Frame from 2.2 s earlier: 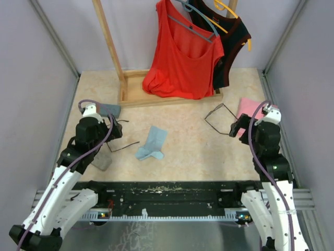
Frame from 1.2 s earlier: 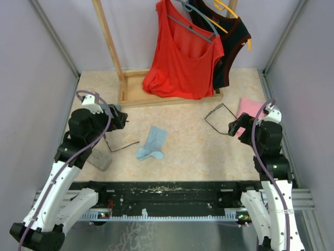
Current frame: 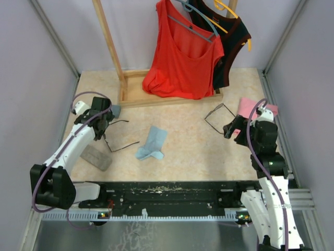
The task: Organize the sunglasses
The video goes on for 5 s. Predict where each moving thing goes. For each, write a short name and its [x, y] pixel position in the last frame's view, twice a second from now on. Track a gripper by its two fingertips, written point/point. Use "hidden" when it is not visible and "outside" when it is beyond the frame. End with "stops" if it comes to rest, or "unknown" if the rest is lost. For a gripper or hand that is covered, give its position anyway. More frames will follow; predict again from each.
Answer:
grey glasses case with green lining: [96, 158] [96, 158] [97, 158] [95, 150] [91, 140] [127, 125] [167, 120] [176, 120] [176, 123] stops
robot's left gripper: [96, 133]/[107, 119] [91, 158]/[99, 142] [92, 166]/[98, 151] [92, 162]/[98, 150] [86, 145]/[93, 131] [131, 120]/[144, 116] [166, 117]/[176, 121] [175, 118]/[180, 127] [176, 119]/[178, 130] [177, 122]/[177, 134] [176, 121]/[177, 134]
robot's right gripper: [225, 126]/[242, 132] [223, 127]/[240, 132] [222, 127]/[239, 132] [222, 127]/[239, 132] [222, 127]/[239, 132] [222, 127]/[239, 131] [213, 127]/[227, 127] [200, 132]/[208, 121] [182, 135]/[186, 119] [176, 128]/[180, 112] [176, 126]/[178, 113]

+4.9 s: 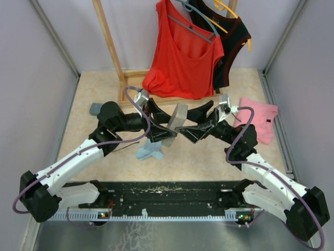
grey glasses case with green lining: [175, 125] [175, 126] [178, 128] [179, 131] [186, 116] [192, 133] [194, 146] [192, 149] stops
robot's left gripper: [176, 121]/[177, 134] [176, 122]/[177, 135] [174, 118]/[176, 135] [174, 121]/[174, 139] [163, 111]/[170, 127] [140, 108]/[156, 114] [133, 114]/[150, 117] [130, 119]/[148, 120] [127, 122]/[145, 121] [151, 134]/[169, 133] [177, 140]/[195, 140]
robot's right gripper: [176, 126]/[178, 113] [176, 127]/[178, 115] [178, 126]/[183, 117] [179, 134]/[181, 121] [183, 118]/[192, 106] [186, 129]/[199, 125] [188, 141]/[200, 140] [185, 145]/[197, 143] [178, 135]/[196, 135] [214, 120]/[229, 130] [224, 119]/[238, 130]

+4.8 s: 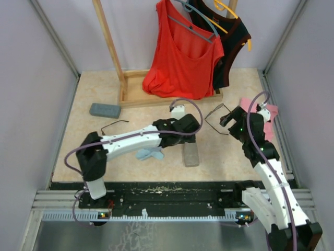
grey glasses case with green lining: [190, 150] [190, 150] [190, 150] [189, 151] [185, 153] [178, 158] [177, 159] [177, 159] [177, 159] [175, 155] [171, 128]
robot's left gripper: [173, 138]/[191, 137] [181, 143]/[199, 144] [181, 145]/[197, 146] [182, 145]/[196, 146] [175, 148]/[187, 153] [174, 150]/[184, 158] [173, 151]/[187, 160] [171, 152]/[183, 161] [171, 152]/[183, 161] [171, 152]/[181, 159] [167, 121]/[178, 127]
robot's right gripper: [222, 118]/[236, 129] [227, 122]/[241, 132] [226, 124]/[241, 134] [226, 124]/[241, 134] [219, 125]/[234, 132] [215, 128]/[231, 133] [215, 128]/[230, 133] [214, 129]/[229, 134] [214, 129]/[229, 134] [214, 128]/[229, 133] [206, 123]/[219, 123]

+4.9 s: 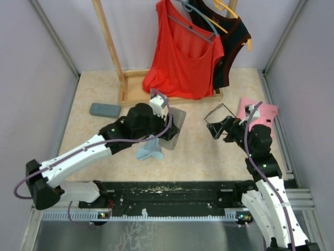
grey glasses case with green lining: [172, 129] [162, 126] [163, 130] [168, 138] [169, 140] [170, 139] [170, 136] [170, 120] [171, 107] [175, 111] [174, 123]
robot's left gripper: [168, 124]/[179, 130] [157, 118]/[167, 127] [160, 121]/[164, 138] [167, 131]/[166, 151] [171, 131]/[169, 152] [171, 130]/[169, 151] [169, 129]/[168, 150] [162, 109]/[169, 126] [157, 102]/[168, 114] [153, 104]/[166, 122] [139, 105]/[154, 122]
robot's right gripper: [208, 124]/[222, 125] [188, 130]/[196, 120] [173, 144]/[174, 122] [172, 154]/[170, 127] [173, 157]/[170, 129] [170, 156]/[168, 132] [168, 151]/[167, 133] [168, 127]/[175, 115] [168, 116]/[179, 110] [175, 120]/[187, 114] [180, 130]/[191, 117]

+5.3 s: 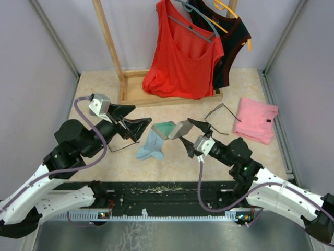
grey glasses case with green lining: [173, 130] [176, 131] [176, 132] [177, 132] [177, 133] [177, 133] [177, 134] [178, 134] [181, 135] [184, 136] [186, 137]
robot's left gripper: [136, 106]/[151, 118] [157, 115]/[169, 126] [172, 129]/[179, 137] [173, 131]/[178, 138] [173, 133]/[176, 135] [173, 133]/[175, 136] [174, 134]/[176, 135] [175, 135]/[177, 136] [179, 136]/[181, 137] [176, 138]/[183, 141] [171, 133]/[180, 136]
robot's right gripper: [179, 133]/[187, 119] [182, 134]/[184, 122] [181, 133]/[182, 122] [182, 134]/[182, 123] [182, 134]/[182, 123] [182, 139]/[182, 123] [185, 141]/[190, 123] [189, 130]/[205, 118] [194, 134]/[210, 133] [190, 139]/[206, 143] [194, 140]/[208, 147]

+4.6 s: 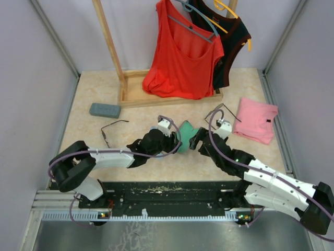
grey glasses case with green lining: [185, 137] [186, 137] [185, 138] [185, 138] [186, 135] [186, 132] [186, 132] [186, 132] [186, 132] [181, 127] [178, 126]
robot's left gripper: [175, 140]/[182, 143] [169, 131]/[178, 134] [161, 131]/[171, 135] [156, 132]/[166, 135] [151, 131]/[162, 134] [146, 136]/[156, 139] [143, 139]/[155, 141] [144, 134]/[155, 136] [146, 133]/[157, 134] [144, 133]/[155, 134] [142, 133]/[154, 135]
robot's right gripper: [191, 139]/[206, 144] [193, 141]/[205, 147] [190, 141]/[198, 146] [192, 140]/[195, 142] [190, 126]/[192, 126] [188, 126]/[191, 122] [182, 125]/[190, 115] [201, 132]/[208, 132] [202, 146]/[206, 147] [199, 137]/[202, 138] [196, 126]/[200, 127]

